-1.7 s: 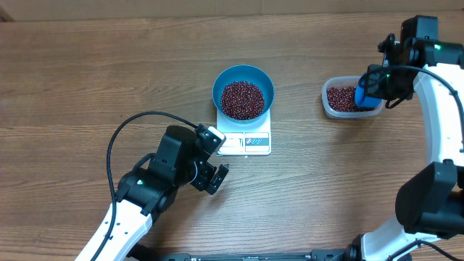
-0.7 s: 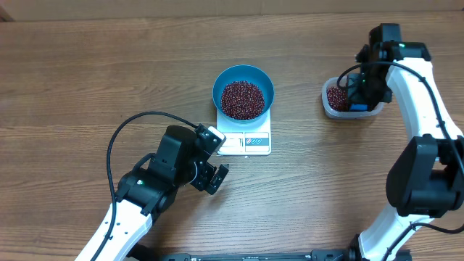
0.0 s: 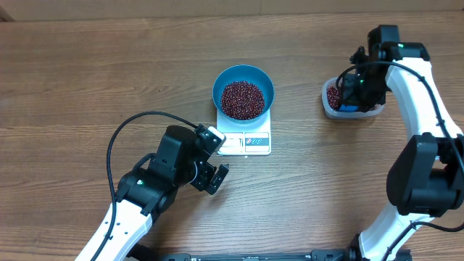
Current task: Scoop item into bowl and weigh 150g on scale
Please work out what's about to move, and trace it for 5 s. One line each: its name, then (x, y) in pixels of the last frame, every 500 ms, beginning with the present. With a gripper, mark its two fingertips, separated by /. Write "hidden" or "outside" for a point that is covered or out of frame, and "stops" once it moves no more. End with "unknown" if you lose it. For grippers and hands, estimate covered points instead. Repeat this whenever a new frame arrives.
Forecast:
blue scoop: (352, 99) (357, 96) (362, 94) (362, 90) (358, 82) (327, 75) (282, 77) (276, 75) (269, 74) (264, 74) (258, 75)
robot's right gripper: (346, 103)/(346, 103) (358, 103)/(358, 103) (370, 99)/(370, 99) (367, 98)/(367, 98) (369, 90)/(369, 90) (334, 86)/(334, 86) (289, 86)/(289, 86) (273, 87)/(273, 87) (267, 83)/(267, 83) stops

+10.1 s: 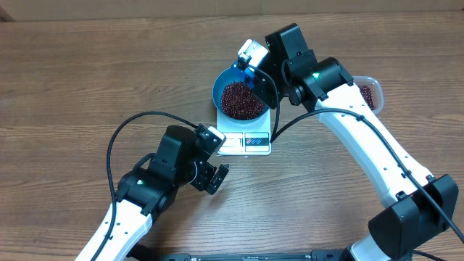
blue scoop: (249, 75) (248, 75) (248, 75) (252, 73) (254, 73) (253, 73) (254, 69) (253, 75) (252, 77) (252, 79) (245, 85)
robot's right gripper: (258, 82)/(258, 82) (258, 82)/(258, 82) (258, 82)/(258, 82) (257, 84)/(257, 84) (264, 80)/(264, 80) (262, 80)/(262, 80) (262, 76)/(262, 76) (261, 81)/(261, 81) (260, 80)/(260, 80) (260, 87)/(260, 87) (251, 97)/(251, 97)

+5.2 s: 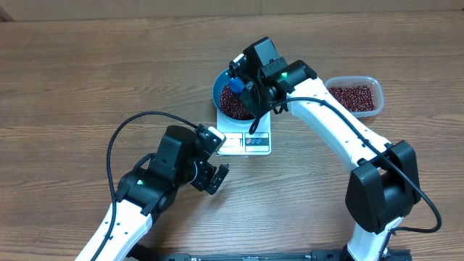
blue scoop: (242, 88) (241, 91) (246, 88) (246, 85) (247, 81) (249, 78) (252, 78) (254, 77) stops
robot's right gripper: (250, 97)/(250, 97) (253, 101)/(253, 101) (255, 92)/(255, 92) (258, 86)/(258, 86) (257, 85)/(257, 85) (262, 81)/(262, 81) (265, 81)/(265, 81) stops

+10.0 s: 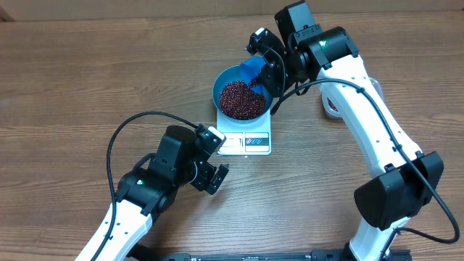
blue scoop: (254, 75) (254, 75) (252, 76) (266, 66) (304, 57) (357, 59) (379, 79) (377, 81) hidden (349, 75) (360, 68)
robot's right gripper: (265, 81)/(265, 81) (265, 81)/(265, 81) (262, 81)/(262, 81) (280, 70)/(280, 70) (323, 64)/(323, 64) (371, 69)/(371, 69) (384, 83)/(384, 83) (377, 80)/(377, 80) (378, 77)/(378, 77) (344, 78)/(344, 78) (373, 90)/(373, 90)

